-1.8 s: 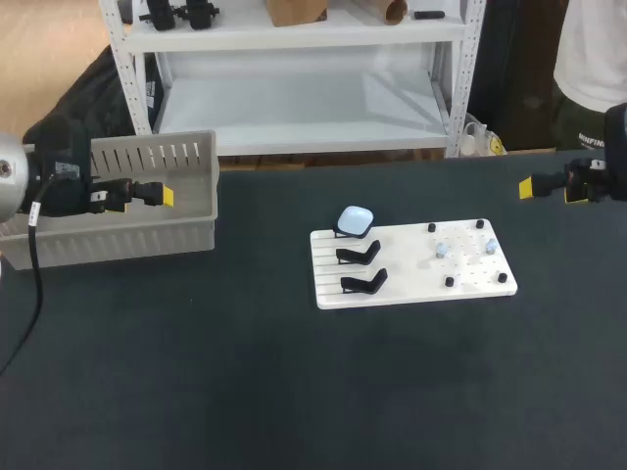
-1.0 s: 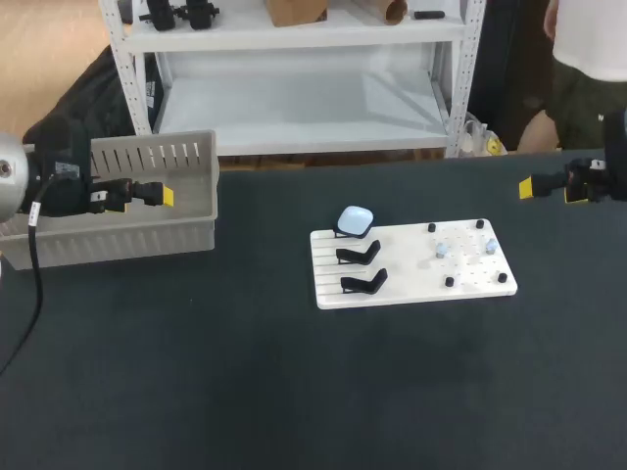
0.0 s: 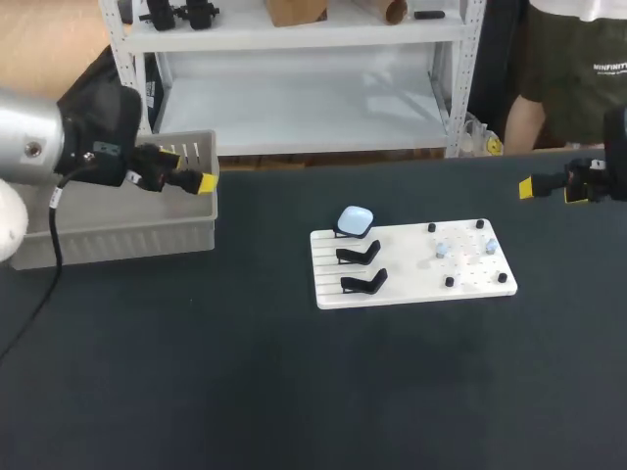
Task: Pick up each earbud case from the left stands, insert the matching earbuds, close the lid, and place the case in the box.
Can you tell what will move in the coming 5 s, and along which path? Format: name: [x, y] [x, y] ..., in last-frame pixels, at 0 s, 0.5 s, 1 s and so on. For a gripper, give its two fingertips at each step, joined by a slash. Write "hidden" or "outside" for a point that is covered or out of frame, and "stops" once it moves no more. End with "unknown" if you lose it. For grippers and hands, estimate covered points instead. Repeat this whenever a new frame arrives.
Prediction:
robot's left gripper: [178, 163]/[211, 183] [229, 154]/[244, 187] [270, 165]/[275, 201] [299, 185]/[302, 219] [320, 204]/[320, 229] [337, 207]/[336, 229] [344, 212]/[344, 229] [349, 215]/[349, 231] [351, 217]/[351, 230] [351, 218]/[352, 227] [349, 201]/[348, 210]

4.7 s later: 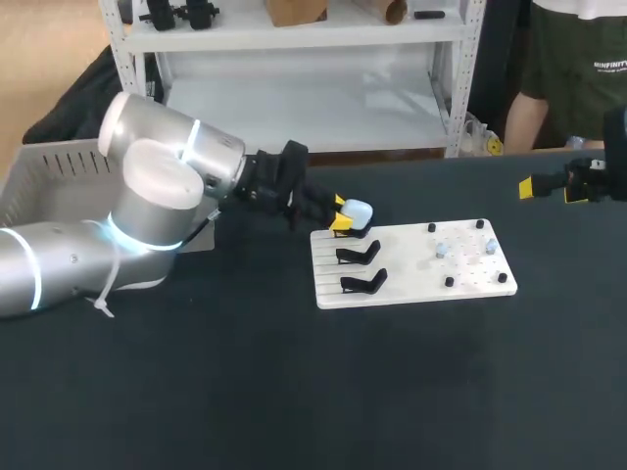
light blue earbud case: [356, 213] [359, 215] [363, 216] [364, 217] [364, 217] [381, 219] [385, 221] stops
robot's left gripper: [351, 214]/[351, 223] [354, 201]/[352, 211] [363, 214]/[362, 225] [361, 215]/[361, 227] [361, 215]/[361, 227] [379, 218]/[378, 230] [383, 219]/[382, 231] stops
robot's right gripper: [524, 192]/[567, 196] [524, 192]/[567, 196] [524, 192]/[567, 196] [524, 192]/[567, 196] [523, 193]/[566, 196] [502, 213]/[543, 213] [458, 238]/[500, 233] [424, 251]/[468, 243] [404, 243]/[449, 235] [393, 238]/[438, 231] [393, 234]/[437, 228]

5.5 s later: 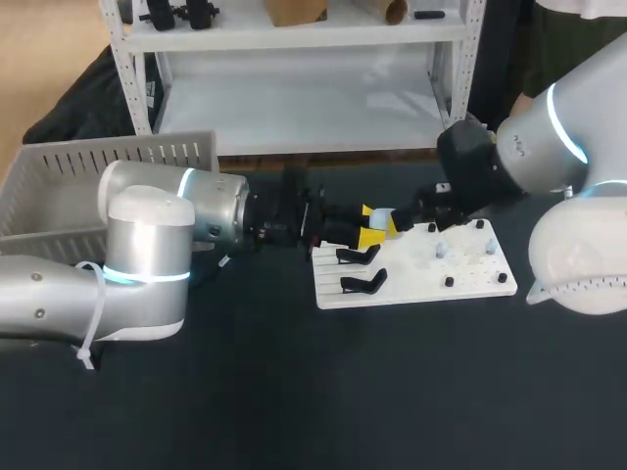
light blue earbud: [492, 246] [492, 246] [492, 246] [492, 246] [492, 246] [492, 246] [492, 246] [492, 246] [493, 245] [496, 241] [499, 227]
robot's right gripper: [394, 232]/[438, 227] [395, 218]/[440, 214] [438, 205]/[485, 197] [479, 235]/[531, 219] [487, 244]/[515, 233] [482, 250]/[509, 241] [485, 249]/[507, 241] [487, 250]/[505, 244] [490, 250]/[501, 246] [492, 247]/[501, 244] [500, 233]/[511, 230]

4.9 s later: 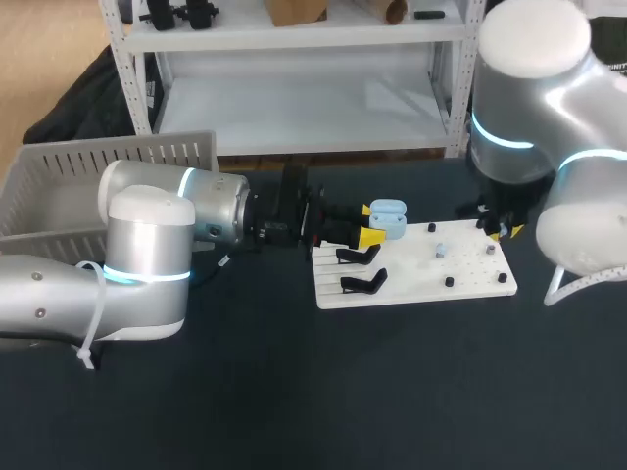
light blue earbud: [503, 230] [487, 216] [464, 208] [441, 200] [425, 199] [414, 203] [404, 206] [396, 207] stops
robot's right gripper: [498, 236]/[509, 233] [485, 223]/[496, 220] [439, 215]/[452, 212] [430, 206]/[442, 205] [420, 218]/[432, 220] [403, 211]/[415, 214] [405, 208]/[416, 212] [396, 209]/[406, 213] stops

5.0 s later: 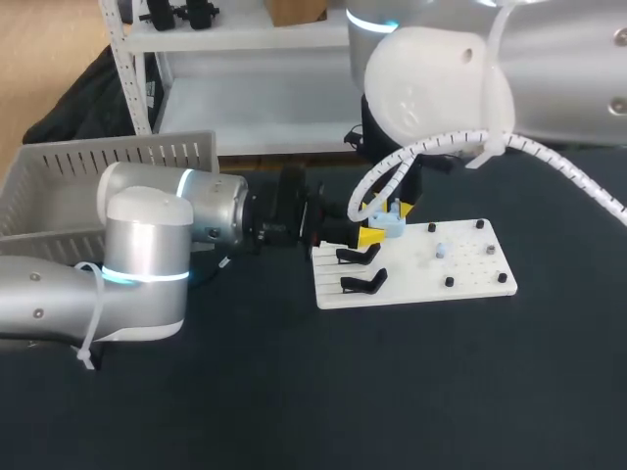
light blue earbud case: [387, 218] [387, 218] [387, 218] [387, 218] [387, 218] [386, 220] [377, 227] [358, 235] stops
light blue earbud: [395, 209] [395, 209] [395, 210] [395, 213] [395, 217] [394, 219] [385, 226] [366, 234] stops
robot's left gripper: [385, 220]/[384, 232] [385, 220]/[384, 232] [385, 220]/[384, 232] [386, 220]/[385, 232] [385, 220]/[384, 232] [385, 220]/[384, 232] [375, 232]/[374, 244] [356, 236]/[355, 249] stops
robot's right gripper: [395, 211]/[405, 215] [394, 210]/[405, 214] [395, 211]/[405, 214] [394, 214]/[404, 217] [392, 199]/[414, 207] [439, 201]/[469, 210] [455, 212]/[492, 225] [447, 231]/[477, 241] [434, 237]/[461, 245] [436, 245]/[459, 252] [435, 249]/[456, 256]

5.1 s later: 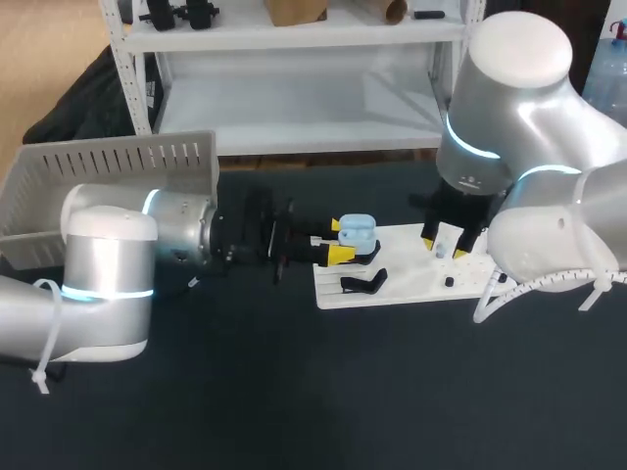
light blue earbud: [442, 250] [442, 250] [442, 250] [443, 249] [448, 229] [435, 205] [412, 200] [393, 201] [367, 209] [346, 222] [343, 227]
robot's right gripper: [435, 248]/[456, 254] [437, 248]/[453, 254] [438, 249]/[452, 254] [441, 249]/[450, 252] [445, 231]/[455, 234] [438, 206]/[450, 209] [405, 201]/[417, 203] [401, 200]/[413, 202] [363, 210]/[375, 209] [340, 226]/[352, 225] [340, 231]/[352, 230]

